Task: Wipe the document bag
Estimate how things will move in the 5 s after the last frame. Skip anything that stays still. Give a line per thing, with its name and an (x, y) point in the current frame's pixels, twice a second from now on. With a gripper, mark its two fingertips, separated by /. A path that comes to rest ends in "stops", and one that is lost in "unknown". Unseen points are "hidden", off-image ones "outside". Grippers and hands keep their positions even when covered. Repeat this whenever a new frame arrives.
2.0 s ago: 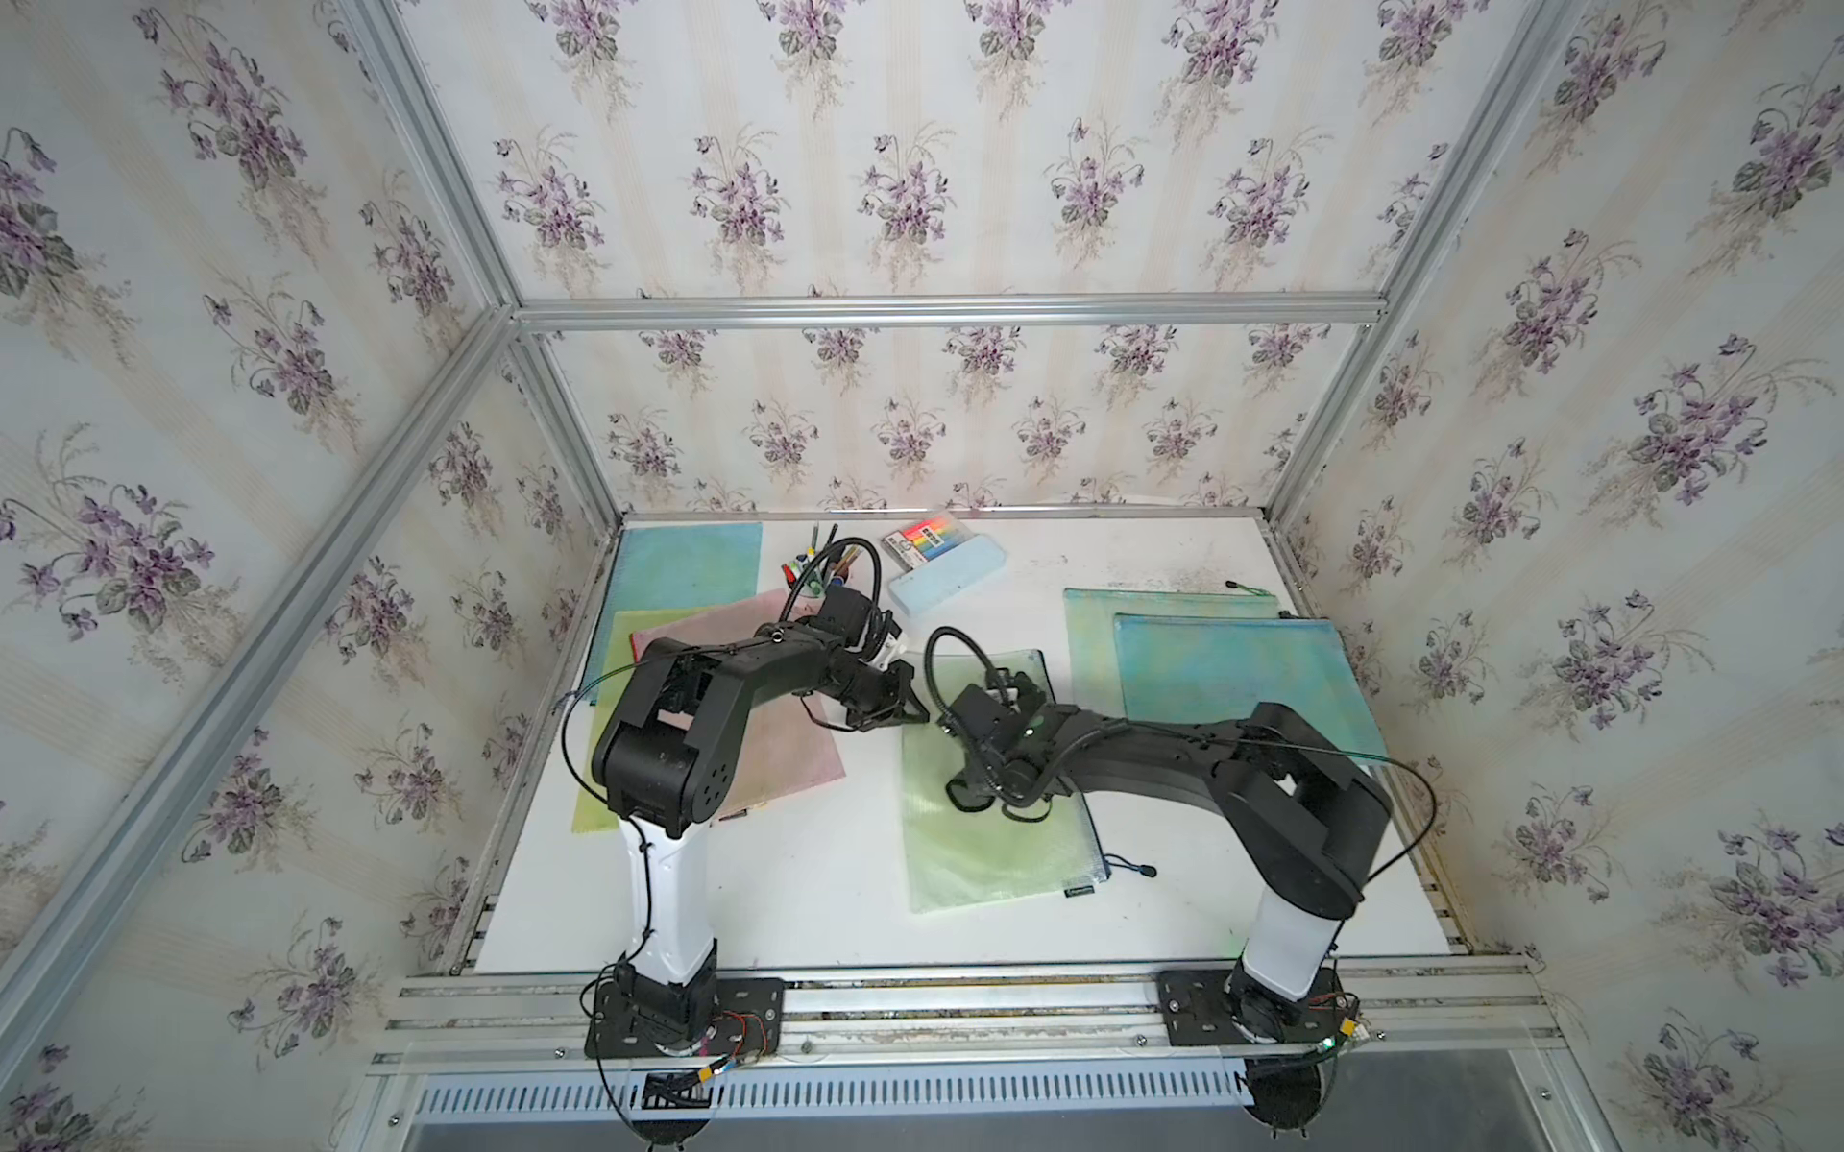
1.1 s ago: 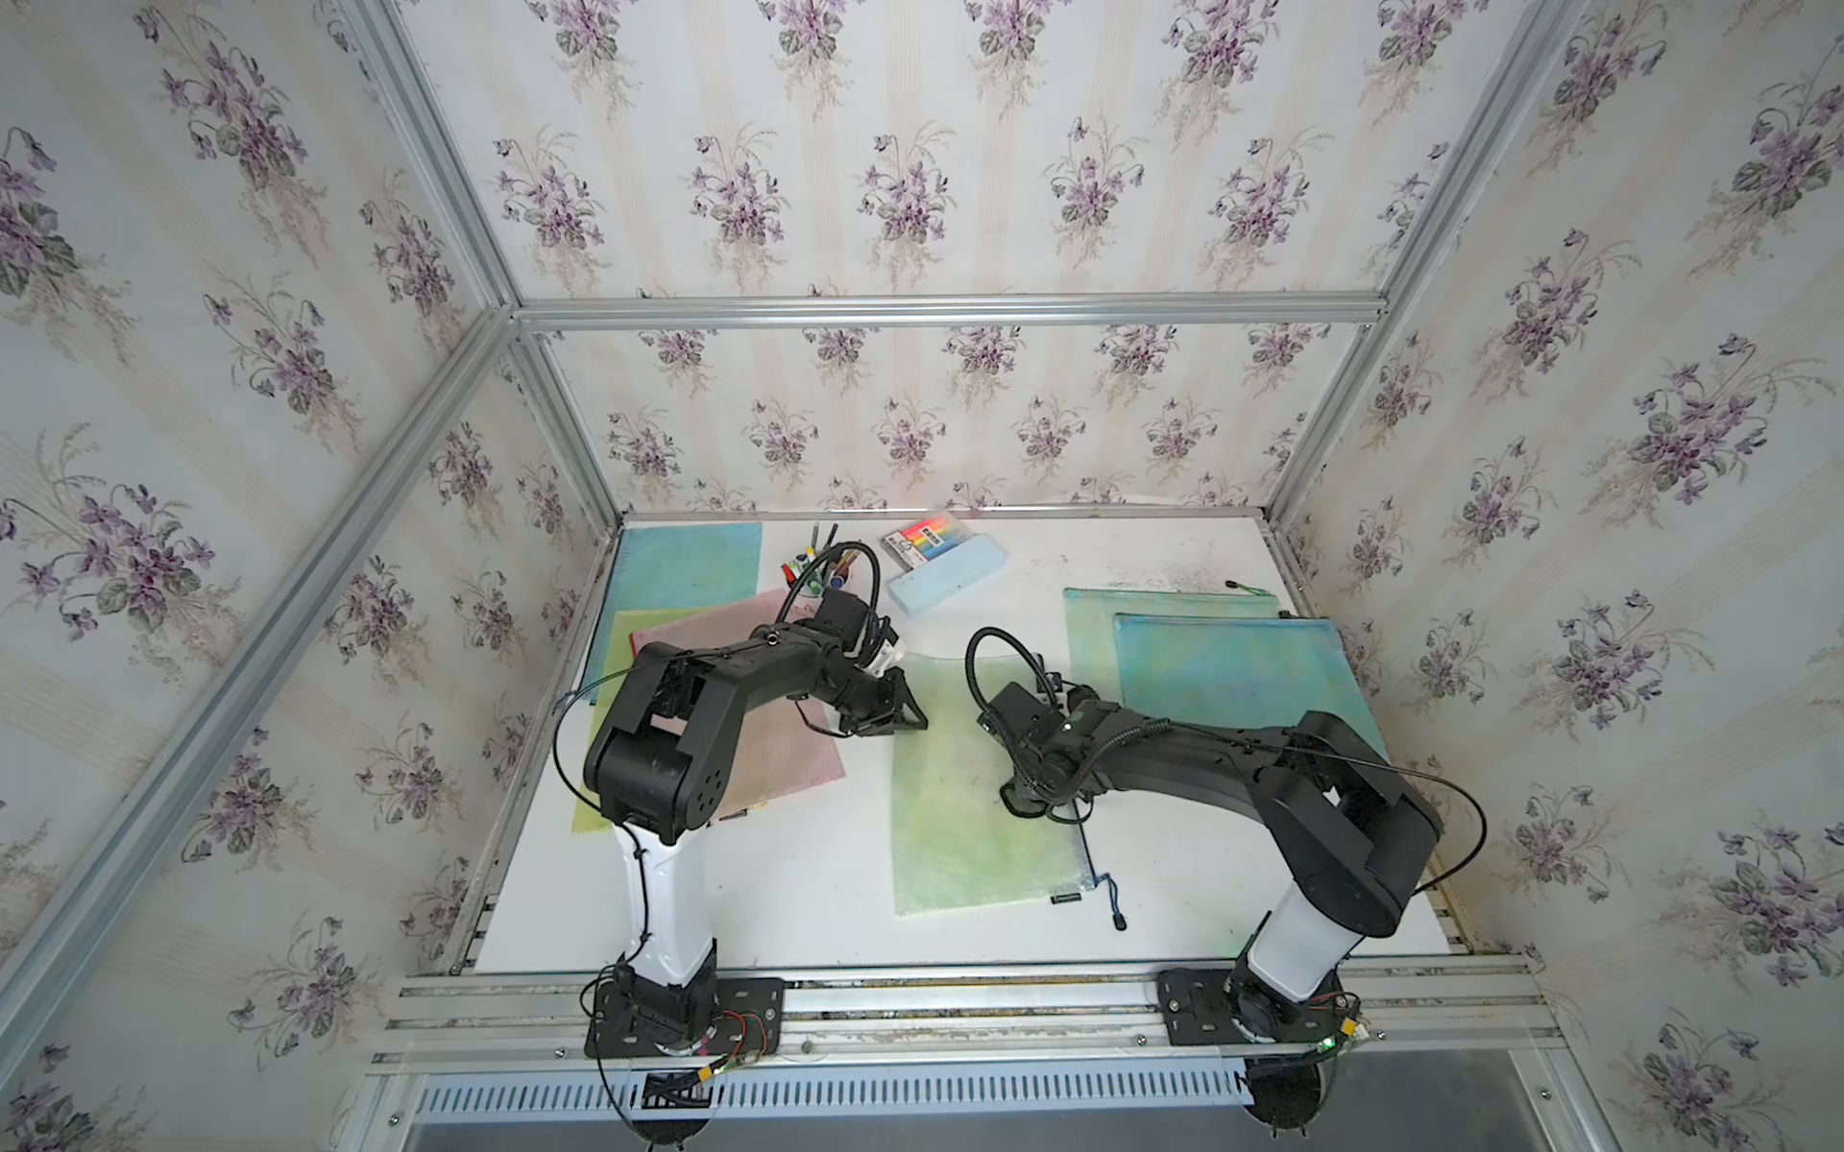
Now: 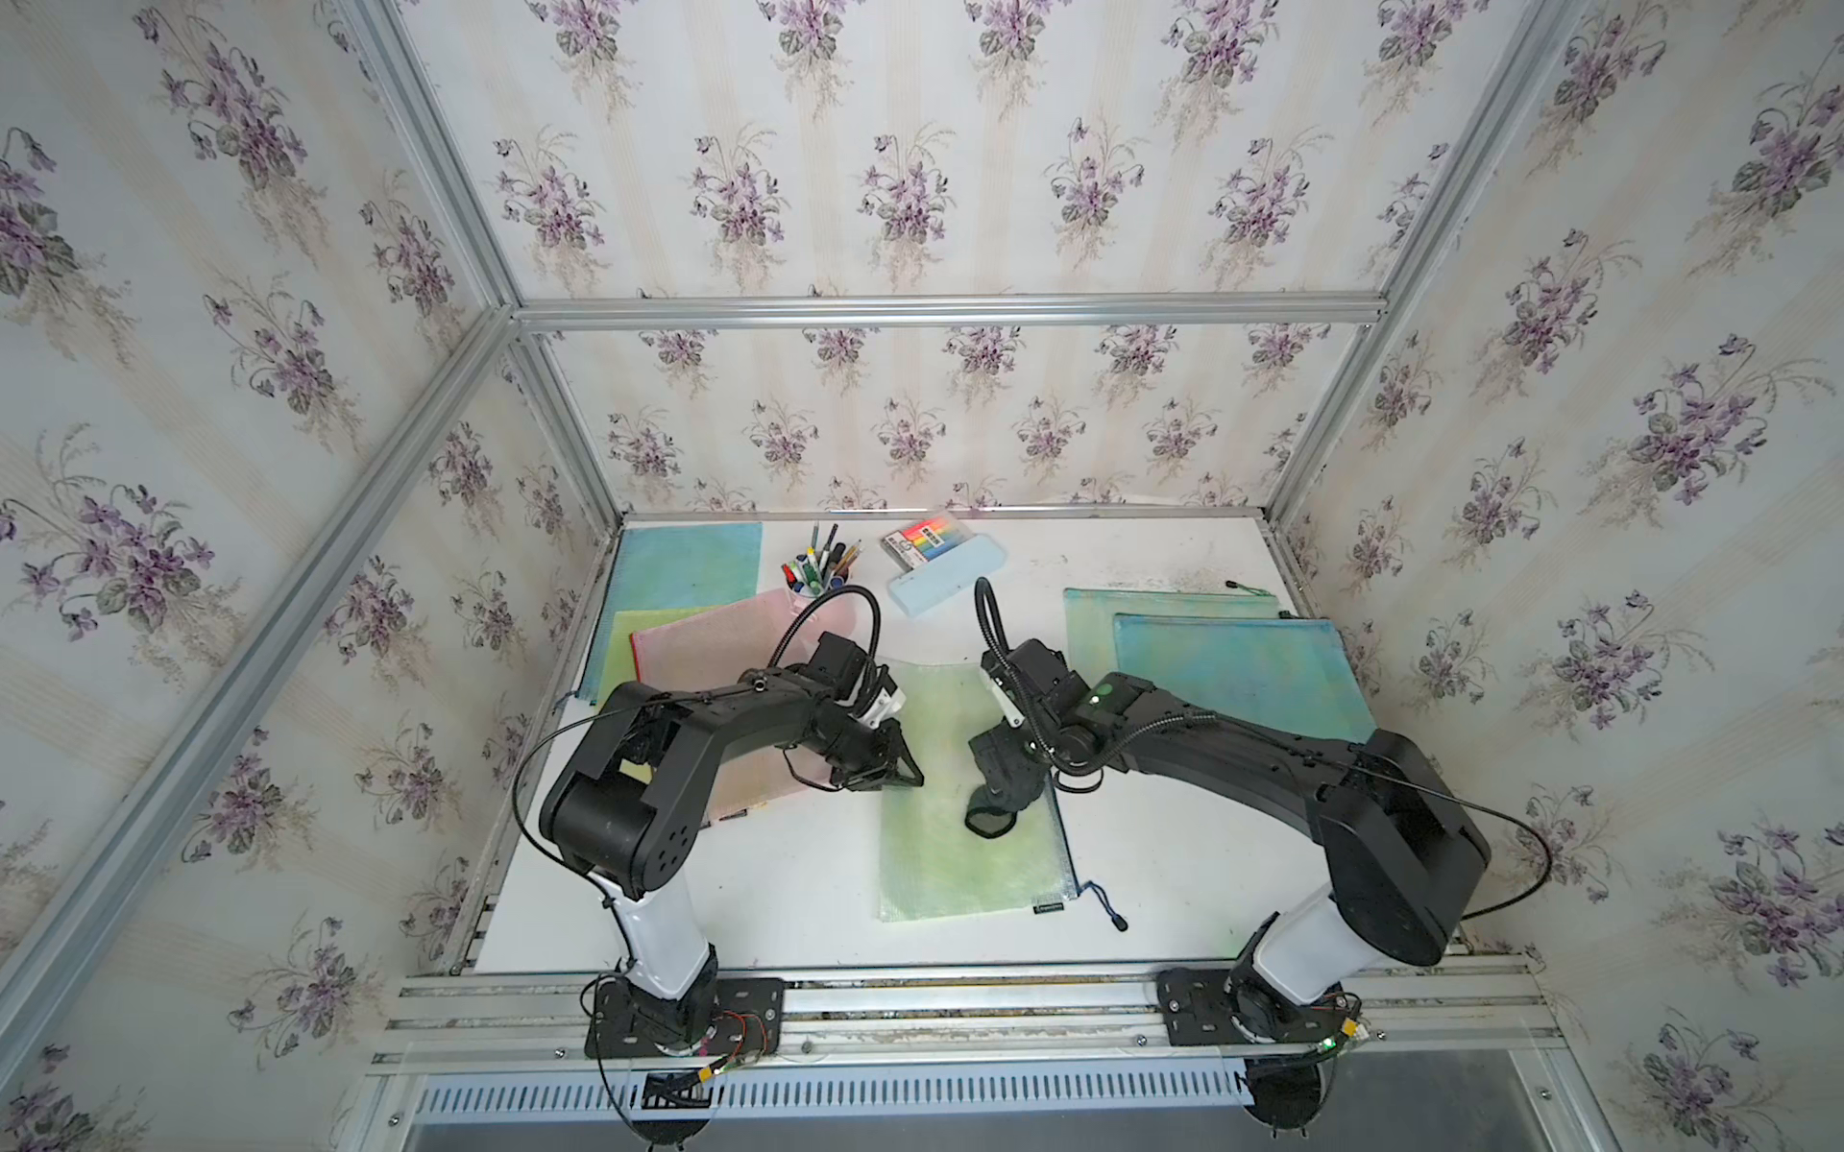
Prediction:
yellow-green mesh document bag: (971, 789) (971, 786) (983, 770) (991, 772) (999, 775) (985, 764) stops
left gripper: (919, 786)/(925, 778) (916, 789)/(922, 780) (917, 792)/(928, 782) (923, 797)/(947, 784) (930, 803)/(967, 786) (913, 776)/(967, 758) (907, 742)/(953, 725) (903, 732)/(942, 717) (913, 731)/(939, 717) (915, 728)/(929, 717) (913, 729)/(919, 720)

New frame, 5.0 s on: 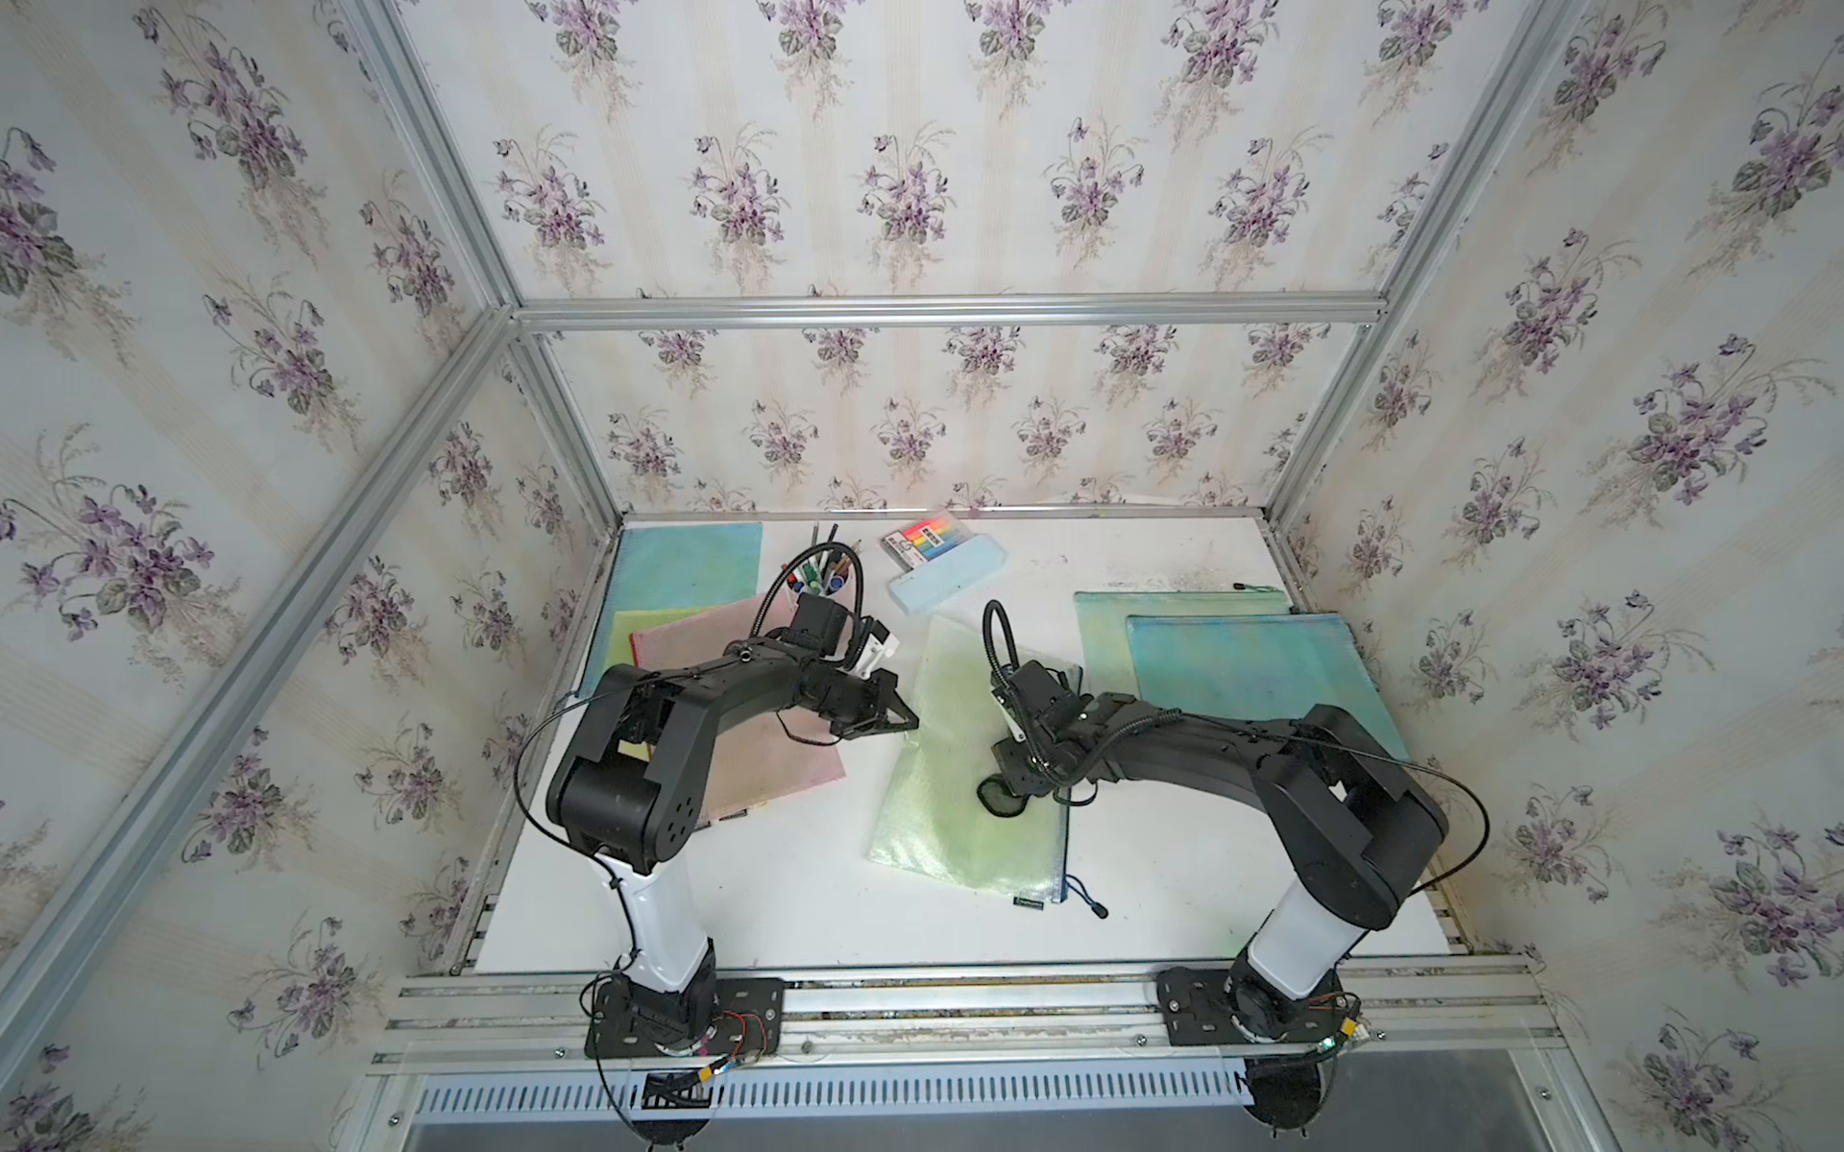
dark grey wiping cloth: (1017, 775) (1029, 752) (994, 801) (976, 796) (1008, 778) (1017, 762) (1048, 756) (1040, 737) (949, 735) (925, 707) (993, 683)
left gripper: (913, 729)/(919, 720) (896, 755)/(902, 749) (893, 763)/(899, 757) (893, 765)/(899, 760) (898, 759)/(904, 753) stops
right gripper: (1014, 766)/(1026, 757) (1026, 743)/(1037, 734) (985, 789)/(1000, 783) (967, 785)/(982, 779) (999, 774)/(1013, 768) (1001, 756)/(1016, 750) (1026, 748)/(1041, 742) (1026, 734)/(1040, 728) (941, 730)/(955, 724) (922, 703)/(937, 697) (983, 680)/(998, 674)

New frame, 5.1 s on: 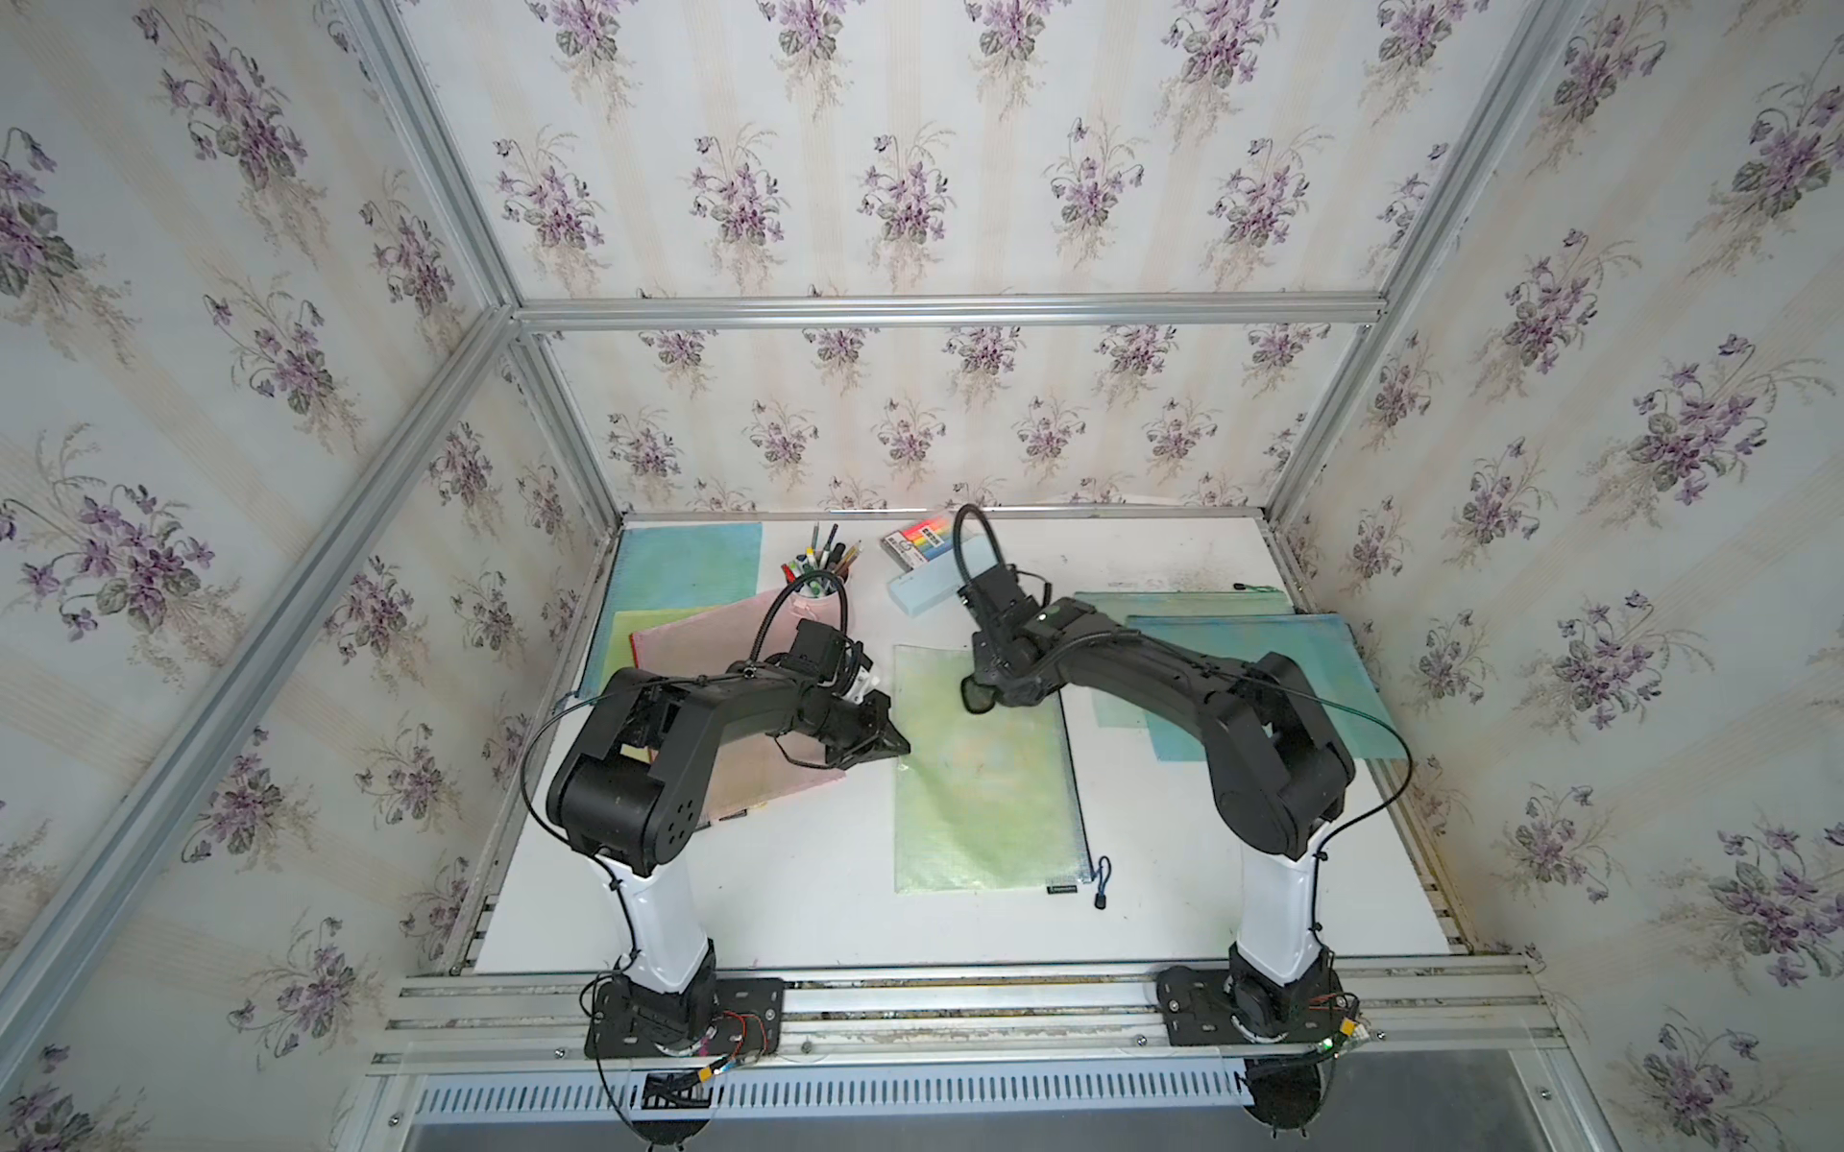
yellow-green mesh document bag: (982, 766) (985, 757) (982, 757) (900, 747) (810, 742) (744, 749) stops
blue mesh document bag: (1259, 685) (1259, 685) (1259, 685) (1259, 685) (1259, 685) (1259, 685) (1256, 687) (1248, 691) (1179, 711) (1184, 711) (1196, 711)
pale green mesh document bag: (1196, 657) (1196, 657) (1196, 657) (1196, 657) (1196, 657) (1196, 657) (1192, 657) (1184, 660) (1115, 683) (1121, 682) (1132, 680)
dark grey wiping cloth: (1008, 680) (1049, 766) (1023, 827) (1035, 780) (1045, 724) (1090, 661) (1152, 650) (1150, 706) (1072, 691) (1224, 692) (1210, 708)
left gripper: (905, 755)/(911, 749) (908, 737)/(913, 732) (905, 740)/(911, 734) (831, 719)/(837, 711) (746, 711)/(752, 703) (660, 710)/(681, 691) (695, 678)/(732, 649) (876, 639)/(899, 622) (954, 662)/(1000, 651) (1008, 683)/(1059, 677) (1039, 685)/(1089, 676)
right gripper: (997, 677)/(1011, 671) (1043, 763)/(1057, 757) (1020, 821)/(1034, 815) (1029, 774)/(1043, 768) (1037, 718)/(1051, 713) (1083, 655)/(1097, 649) (1139, 643)/(1154, 639) (1121, 697)/(1135, 694) (1066, 671)/(1080, 668) (1202, 671)/(1216, 669) (1181, 694)/(1195, 694)

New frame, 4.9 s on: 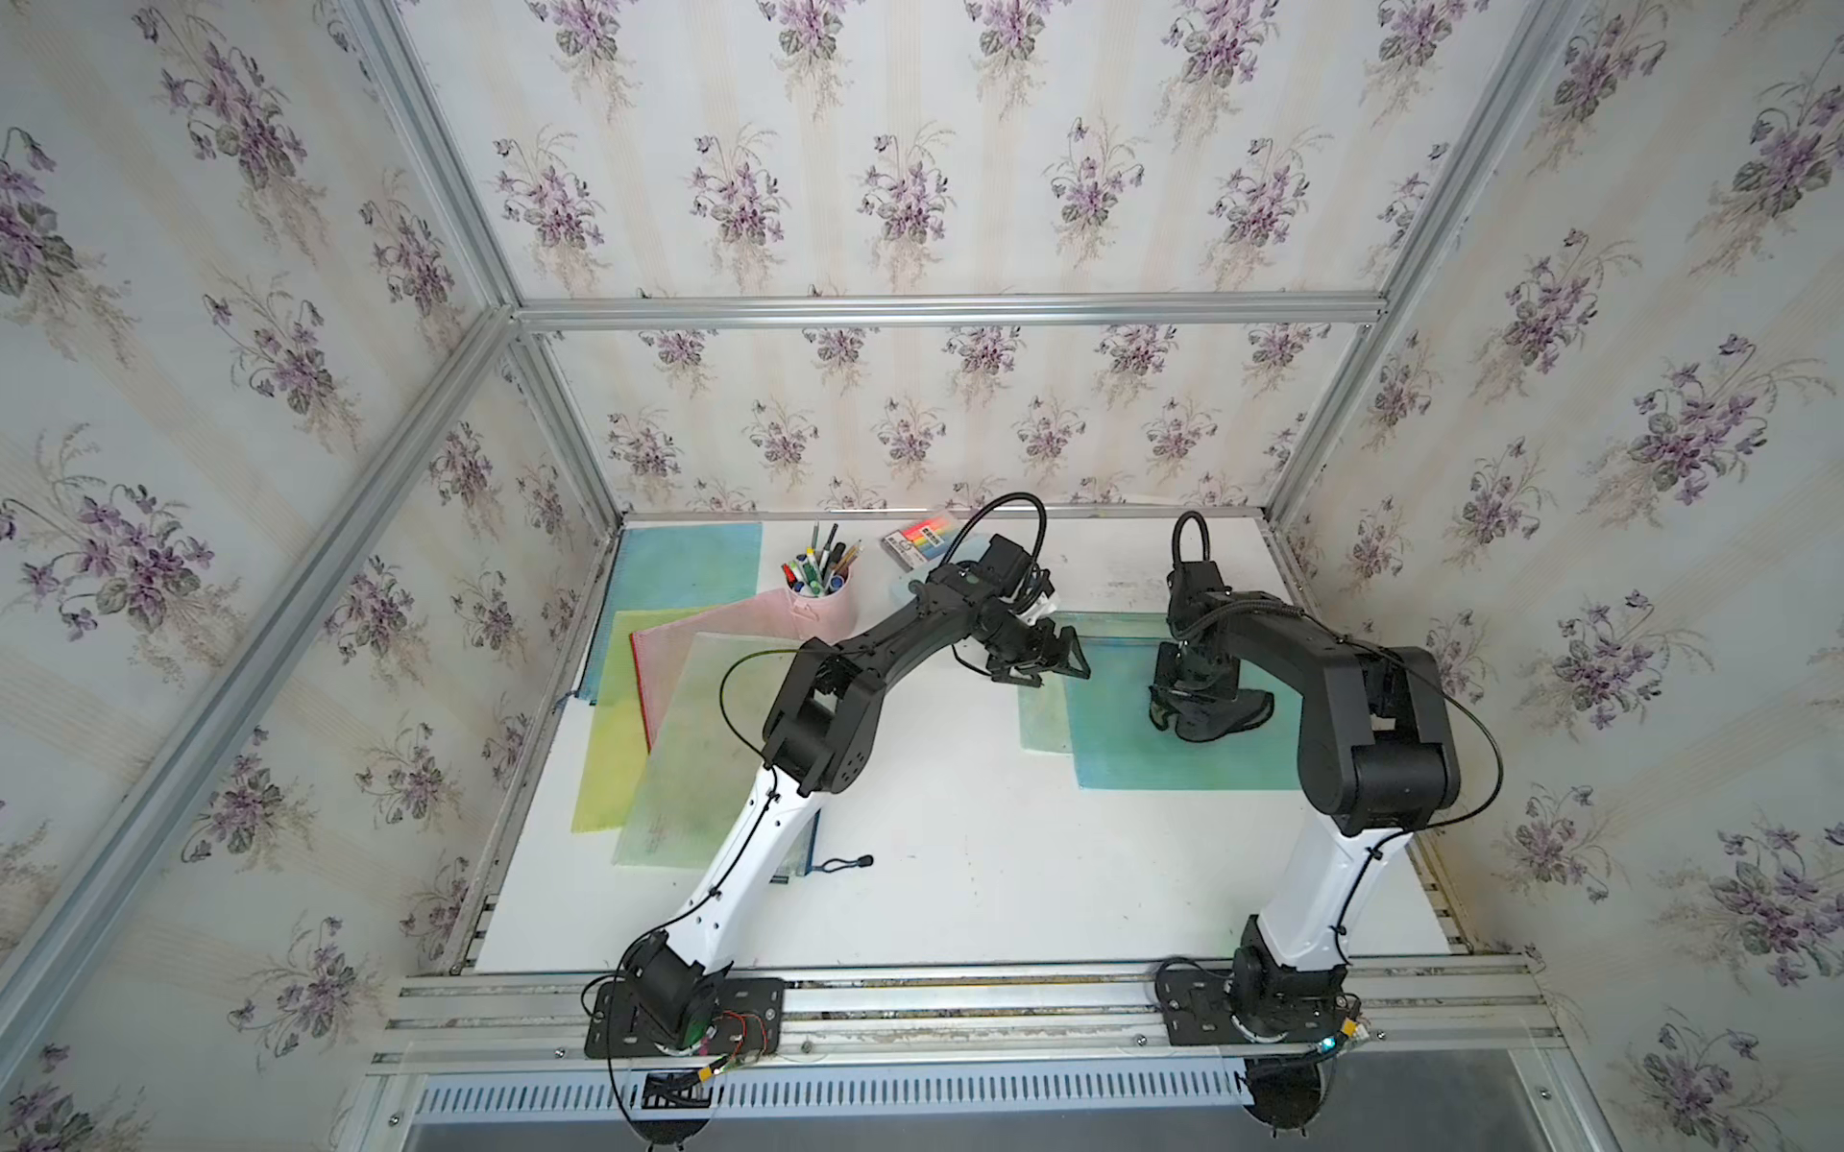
blue mesh document bag: (1196, 711) (1196, 711) (1186, 710) (1170, 706) (1172, 705) (1173, 712) (1153, 746) (1098, 821) (1034, 841) stops
dark grey wiping cloth: (1210, 708) (1210, 708) (1199, 704) (1176, 700) (1176, 700) (1174, 692) (1169, 663) (1103, 740) (1040, 815) (1034, 815) (1014, 833)
left gripper: (1040, 685)/(1089, 677) (1034, 683)/(1086, 674) (1030, 684)/(1079, 674) (1037, 687)/(1087, 673) (1052, 678)/(1091, 665) (1068, 672)/(1081, 663) (1051, 708)/(1061, 699) (985, 780)/(991, 772) (916, 815)/(922, 806) (933, 804)/(939, 795) (933, 805)/(939, 796)
right gripper: (1181, 694)/(1196, 694) (1179, 691)/(1193, 691) (1165, 688)/(1179, 688) (1144, 688)/(1158, 688) (1144, 688)/(1158, 688) (1146, 681)/(1161, 681) (1155, 654)/(1170, 652) (1098, 729)/(1112, 723) (1034, 806)/(1049, 801) (1026, 806)/(1040, 801) (1006, 824)/(1021, 818)

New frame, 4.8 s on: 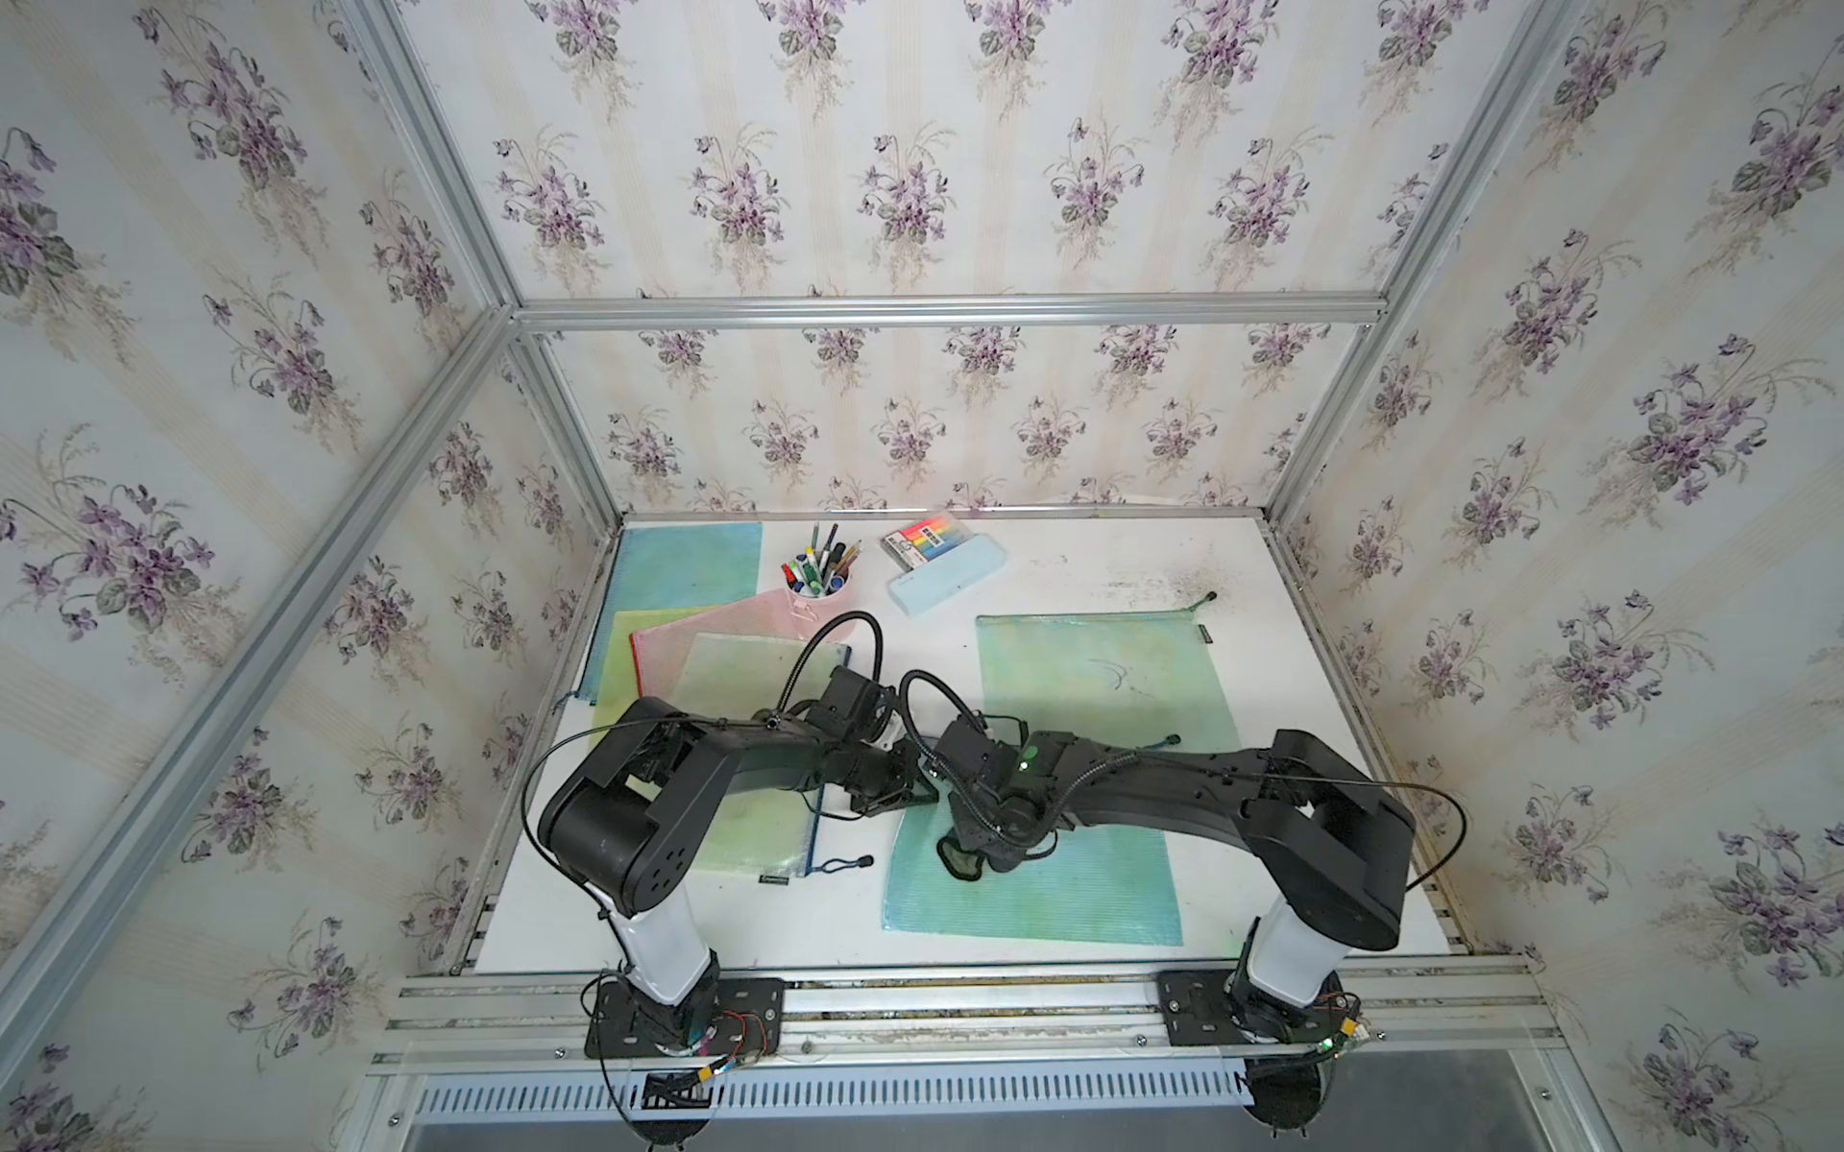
dark grey wiping cloth: (982, 844) (1060, 818) (1046, 806) (965, 838) (1022, 816) (1078, 794) (1115, 778) (1101, 780) (1020, 821) (1055, 847) (1071, 823)
right gripper: (974, 832)/(988, 827) (1055, 812)/(1069, 806) (1040, 801)/(1055, 795) (959, 829)/(974, 824) (1008, 807)/(1023, 802) (1057, 785)/(1071, 779) (1090, 769)/(1105, 763) (1080, 772)/(1095, 766) (1011, 815)/(1026, 809) (1046, 841)/(1060, 835) (1064, 817)/(1078, 812)

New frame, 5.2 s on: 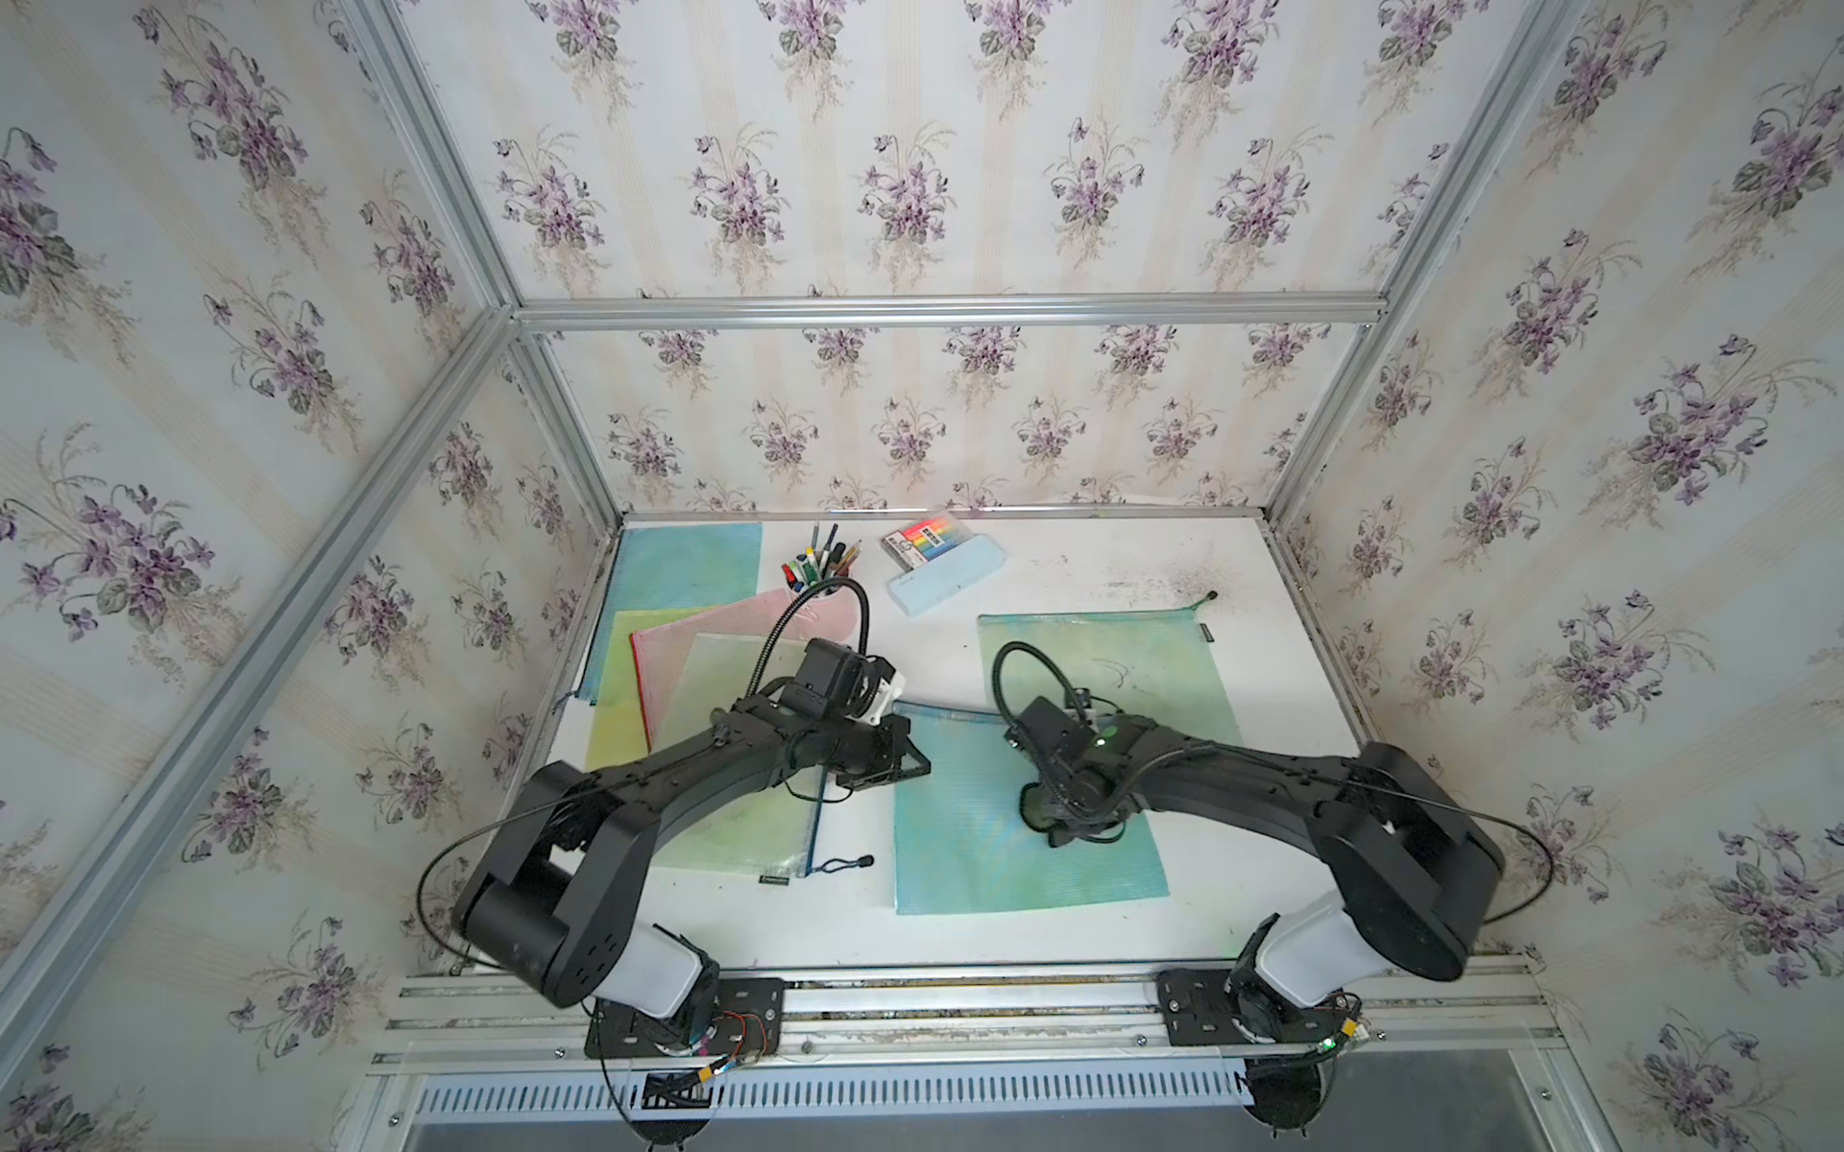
blue mesh document bag: (1020, 809) (899, 708) (936, 801) (928, 700) (985, 745) (994, 775) stops
dark grey wiping cloth: (1066, 804) (1121, 763) (1126, 778) (1132, 786) (1173, 763) (1141, 739) (1028, 744) (1008, 778) stops
left gripper: (925, 778)/(931, 769) (908, 671)/(916, 660) (985, 806)/(997, 798) (968, 714)/(980, 706) (1038, 847)/(1070, 844) (991, 849)/(1037, 840) (894, 756)/(931, 744) (896, 766)/(948, 732) (931, 674)/(962, 651) (902, 714)/(945, 697) (879, 757)/(931, 740)
right gripper: (1060, 798)/(1075, 792) (1115, 757)/(1129, 752) (1124, 769)/(1138, 763) (1129, 778)/(1144, 772) (1170, 752)/(1185, 746) (1138, 731)/(1152, 725) (1025, 735)/(1039, 730) (1006, 769)/(1020, 763) stops

